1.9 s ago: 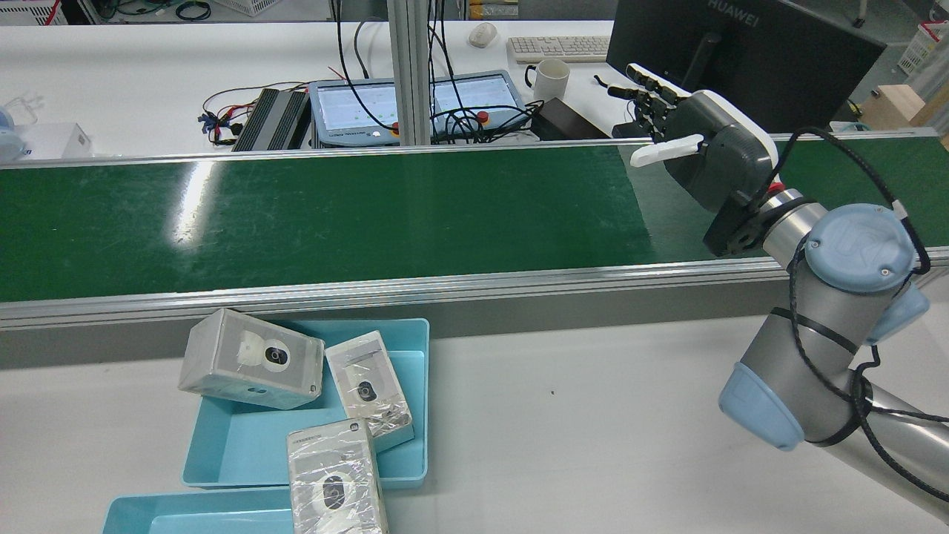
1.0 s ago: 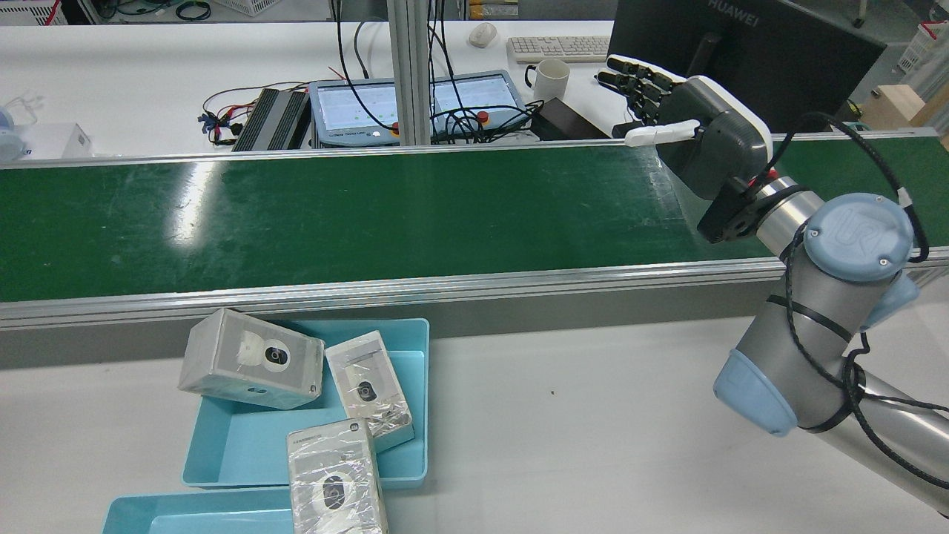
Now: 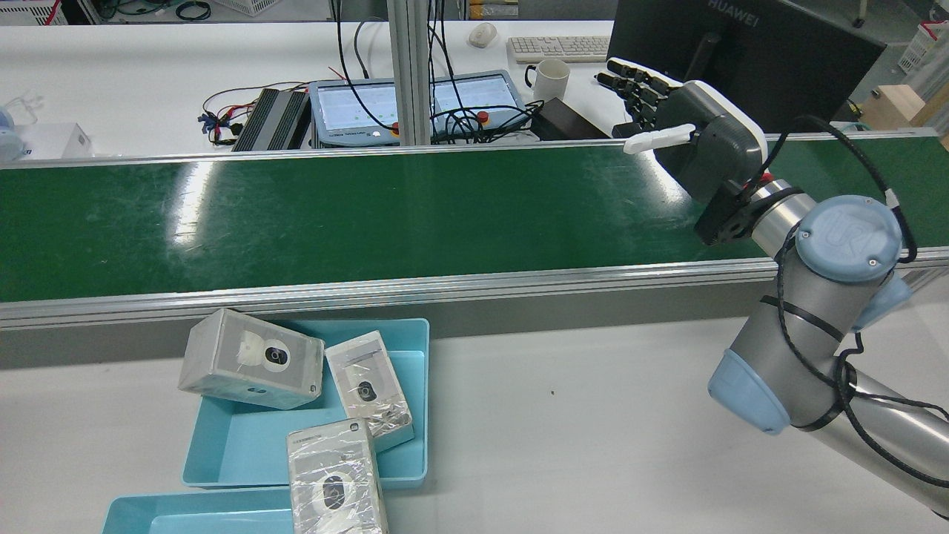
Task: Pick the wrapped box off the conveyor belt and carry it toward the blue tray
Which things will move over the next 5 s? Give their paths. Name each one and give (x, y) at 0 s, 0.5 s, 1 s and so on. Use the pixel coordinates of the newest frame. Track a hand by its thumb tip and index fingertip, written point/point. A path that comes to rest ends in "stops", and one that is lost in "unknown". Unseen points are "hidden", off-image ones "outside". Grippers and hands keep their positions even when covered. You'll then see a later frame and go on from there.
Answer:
plastic-wrapped white box: hidden hidden hidden (0, 208) (5, 201) (17, 194) (32, 188) (54, 185) (77, 183) (103, 182) (133, 180)
five-fingered robot hand: (624, 148)/(607, 64) (632, 142)/(596, 71) (657, 113)/(622, 50) (678, 76)/(632, 23) (697, 90)/(657, 33) (710, 89)/(669, 31) (721, 80)/(675, 23) (749, 92)/(680, 26) (767, 102)/(683, 30) (726, 105)/(663, 32) (629, 129)/(611, 55)

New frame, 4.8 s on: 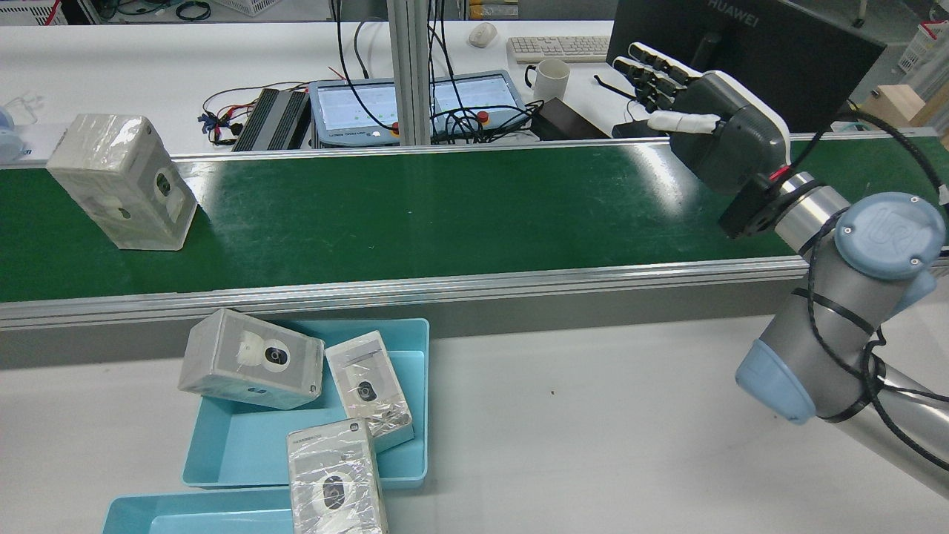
plastic-wrapped white box: (123, 181) (155, 179) (186, 178) (215, 177) (245, 176) (274, 175) (303, 174) (331, 172) (360, 171) (387, 170) (413, 168)
five-fingered robot hand: (649, 120)/(630, 49) (585, 147)/(571, 67) (521, 173)/(513, 86) (505, 191)/(494, 105) (501, 199)/(485, 116) (493, 190)/(478, 107) (480, 179)/(465, 93) (465, 196)/(458, 103) (443, 203)/(444, 108) (425, 199)/(436, 101) (410, 196)/(433, 114)

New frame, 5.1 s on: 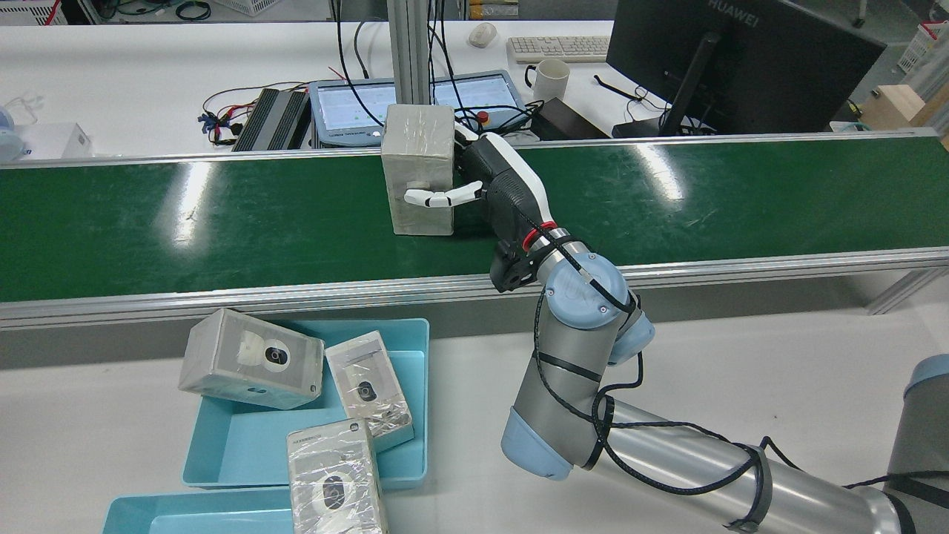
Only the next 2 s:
plastic-wrapped white box: (420, 168) (415, 175) (388, 225) (355, 287) (335, 326)
five-fingered robot hand: (406, 196)/(433, 120) (409, 203)/(432, 115) (382, 259)/(396, 151) (347, 329)/(351, 197) (325, 372)/(323, 225)

